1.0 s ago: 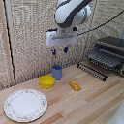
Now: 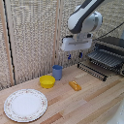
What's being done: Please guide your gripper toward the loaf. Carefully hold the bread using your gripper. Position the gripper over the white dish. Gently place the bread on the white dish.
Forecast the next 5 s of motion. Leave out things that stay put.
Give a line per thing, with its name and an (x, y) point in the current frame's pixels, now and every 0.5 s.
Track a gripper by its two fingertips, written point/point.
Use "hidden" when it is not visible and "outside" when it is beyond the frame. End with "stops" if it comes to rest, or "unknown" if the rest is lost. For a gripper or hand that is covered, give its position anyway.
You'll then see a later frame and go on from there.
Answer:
small golden bread loaf: (75, 86) (75, 86) (75, 86) (75, 86) (75, 86) (75, 82) (74, 74) (72, 67) (63, 64) (50, 65) (39, 73)
gripper: (80, 57)/(70, 58) (82, 67)/(72, 68) (85, 76)/(75, 77) (85, 82)/(75, 84) (83, 85)/(74, 87) (83, 86)/(75, 88) (80, 81)/(74, 83) (78, 68)/(72, 69) (67, 64)/(61, 65) (54, 64)/(48, 66) (42, 70)/(35, 72)

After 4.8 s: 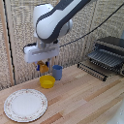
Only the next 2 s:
small golden bread loaf: (43, 67) (33, 81) (30, 93) (29, 98) (28, 103)
gripper: (47, 66)/(40, 68) (38, 79)/(29, 82) (34, 92)/(25, 95) (32, 103)/(22, 107) (32, 103)/(22, 107)

